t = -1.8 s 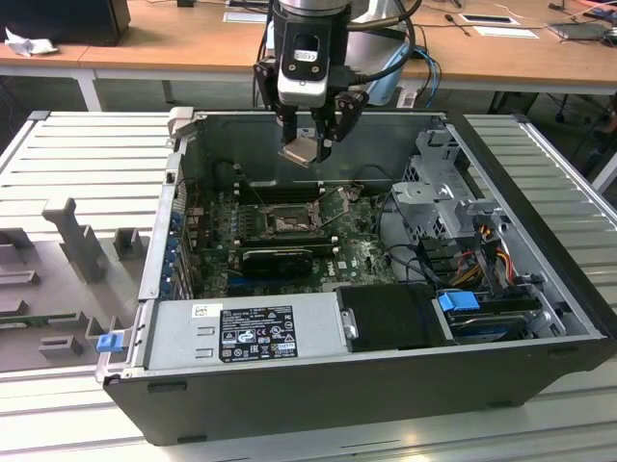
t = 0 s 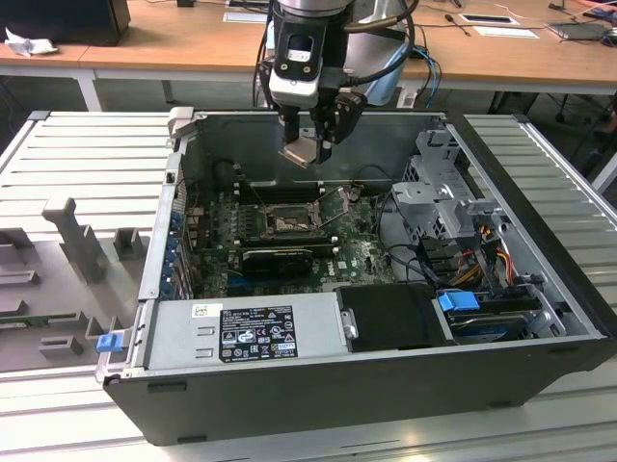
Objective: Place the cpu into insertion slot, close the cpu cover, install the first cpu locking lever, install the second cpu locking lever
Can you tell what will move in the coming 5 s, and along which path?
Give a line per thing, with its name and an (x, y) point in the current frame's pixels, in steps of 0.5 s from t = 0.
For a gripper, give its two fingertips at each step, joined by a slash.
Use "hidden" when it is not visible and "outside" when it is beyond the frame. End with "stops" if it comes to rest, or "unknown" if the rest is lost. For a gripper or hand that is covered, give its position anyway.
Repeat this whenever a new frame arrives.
square silver CPU: (302, 151) (302, 152) (302, 152) (302, 152) (302, 153) (303, 153) (303, 153) (304, 155) (303, 163) (303, 168) (303, 172)
gripper: (321, 161)/(295, 146) (321, 161)/(295, 146) (321, 162)/(296, 146) (321, 163)/(297, 146) (321, 164)/(298, 147) (320, 165)/(299, 147) (320, 167)/(302, 148) (319, 168)/(304, 149) (317, 177)/(305, 156) (316, 182)/(304, 162) (314, 186)/(306, 165)

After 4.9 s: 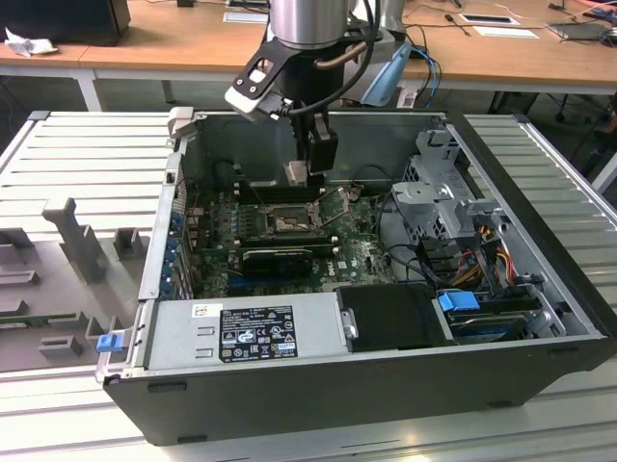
square silver CPU: (303, 171) (302, 176) (302, 180) (302, 185) (302, 190) (301, 194) (301, 198) (300, 202) stops
gripper: (314, 186)/(306, 165) (313, 188)/(307, 167) (312, 192)/(307, 171) (310, 200)/(308, 178) (309, 205)/(308, 183) (309, 209)/(307, 187) (308, 213)/(307, 191) (307, 218)/(306, 197) stops

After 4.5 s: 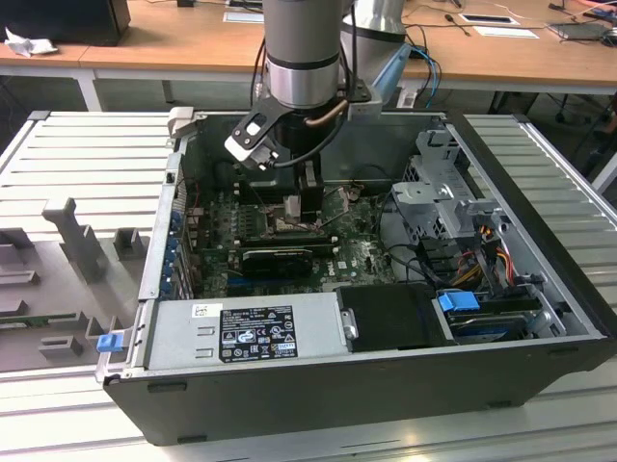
square silver CPU: (301, 206) (300, 207) (300, 207) (299, 206) (296, 206) (293, 207) (291, 210) (290, 213) (290, 215) stops
gripper: (308, 221)/(304, 200) (308, 222)/(304, 201) (307, 222)/(303, 201) (306, 221)/(303, 200) (303, 221)/(299, 201) (299, 221)/(295, 201) (296, 222)/(293, 202) (295, 226)/(292, 207) (295, 228)/(292, 209) stops

